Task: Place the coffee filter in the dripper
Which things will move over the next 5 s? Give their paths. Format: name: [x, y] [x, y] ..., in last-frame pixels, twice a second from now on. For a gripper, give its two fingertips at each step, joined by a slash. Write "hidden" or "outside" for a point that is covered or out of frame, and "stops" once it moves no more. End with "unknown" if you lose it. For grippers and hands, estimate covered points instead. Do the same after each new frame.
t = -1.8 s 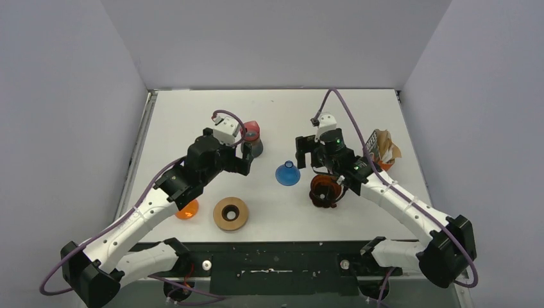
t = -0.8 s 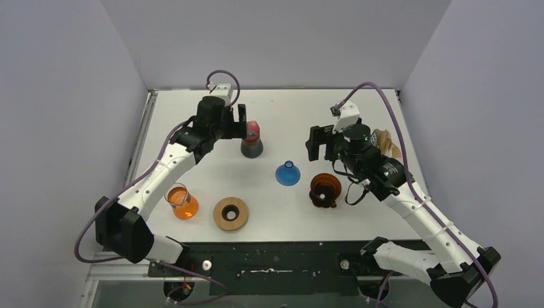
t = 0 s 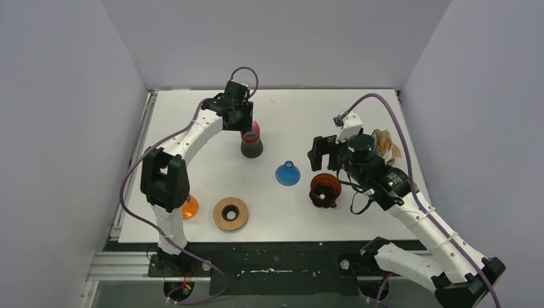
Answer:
grey carafe with red rim: [252, 141] [252, 141] [250, 143] [253, 153] [262, 170] [271, 186] [278, 197] stops
robot's left gripper: [237, 129]/[249, 129] [240, 132]/[244, 133] [238, 133]/[240, 133] [245, 141]/[247, 142] [254, 163]/[256, 164] [263, 181]/[265, 182] [269, 183]/[271, 184] [270, 184]/[272, 185] [267, 182]/[275, 187] [262, 170]/[280, 180] [257, 154]/[280, 168]
robot's right gripper: [309, 154]/[336, 146] [309, 156]/[336, 149] [309, 156]/[336, 149] [311, 159]/[338, 153] [318, 165]/[346, 162] [325, 174]/[353, 175] [329, 176]/[357, 180] [330, 178]/[358, 184] [331, 183]/[357, 190] [333, 187]/[351, 194] [333, 190]/[342, 195]

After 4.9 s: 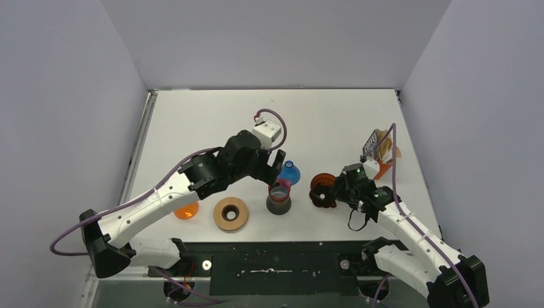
amber coffee dripper: [325, 190] [325, 190] [325, 189] [329, 180] [321, 158] [301, 161] [292, 168] [286, 174] [281, 180] stops
robot's left gripper: [258, 156]/[281, 170] [254, 156]/[277, 171] [252, 156]/[275, 171] [245, 153]/[269, 167] [226, 146]/[252, 155] [215, 143]/[243, 148] stops
robot's right gripper: [333, 189]/[343, 195] [335, 193]/[339, 195] [336, 192]/[338, 193] [340, 184]/[342, 186] [337, 158]/[339, 159] [313, 155]/[315, 155] [295, 168]/[297, 168] [292, 175]/[294, 175] [291, 175]/[293, 175] [288, 176]/[290, 176] [282, 177]/[291, 176]

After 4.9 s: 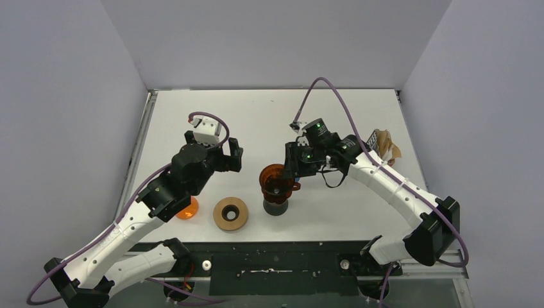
robot's right gripper: [282, 178]/[291, 176] [280, 168]/[294, 166] [305, 141]/[321, 139] [348, 126]/[364, 127] [371, 130]/[385, 132] [373, 130]/[385, 132] [374, 129]/[386, 131] stops

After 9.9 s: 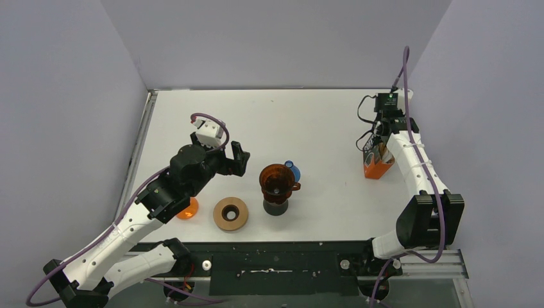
robot's right gripper: [383, 131]/[390, 133] [385, 133]/[391, 135] [387, 135]/[388, 135] [388, 133]/[389, 134] [386, 144]/[388, 145] [383, 133]/[392, 137] [382, 127]/[393, 131] [384, 130]/[392, 133] [386, 133]/[392, 136] stops

